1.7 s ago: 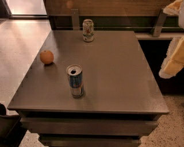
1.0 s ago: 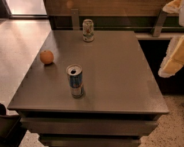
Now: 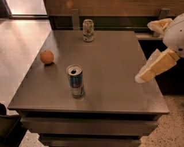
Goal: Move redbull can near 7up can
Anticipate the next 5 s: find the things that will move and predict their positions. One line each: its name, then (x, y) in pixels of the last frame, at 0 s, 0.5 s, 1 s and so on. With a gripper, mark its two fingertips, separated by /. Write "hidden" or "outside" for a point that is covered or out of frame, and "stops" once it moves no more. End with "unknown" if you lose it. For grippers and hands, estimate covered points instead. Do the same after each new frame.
robot gripper: (137, 80)/(148, 25) (114, 85)/(126, 35) (91, 86)/(105, 38) (77, 85)/(92, 38) (75, 89)/(91, 44) (72, 95)/(89, 50) (69, 99)/(85, 54) (67, 101)/(82, 58) (65, 95)/(77, 64) (64, 85)/(72, 69) (64, 83)/(71, 71)

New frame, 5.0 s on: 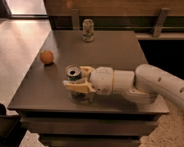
blue and silver Red Bull can: (75, 81) (75, 81) (80, 76) (87, 66) (96, 55) (101, 48) (106, 41) (109, 35) (107, 32) (104, 32) (103, 32)
robot gripper: (64, 83)/(71, 71) (64, 82)/(70, 71) (69, 75)/(76, 65) (77, 64)/(85, 55) (87, 52)/(94, 44) (92, 45)/(99, 38) (98, 38)/(105, 32) (101, 31)/(108, 26) (99, 29)/(105, 24) (97, 28)/(103, 23) (96, 28)/(102, 24)

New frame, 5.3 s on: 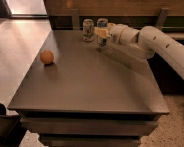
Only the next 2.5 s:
blue and silver Red Bull can: (102, 32) (101, 33) (100, 34) (99, 35) (98, 34) (98, 35)
robot gripper: (95, 29)/(101, 24) (94, 30)/(100, 25) (94, 30)/(99, 26) (93, 31)/(99, 27) (92, 31)/(98, 27) (90, 31)/(98, 26)

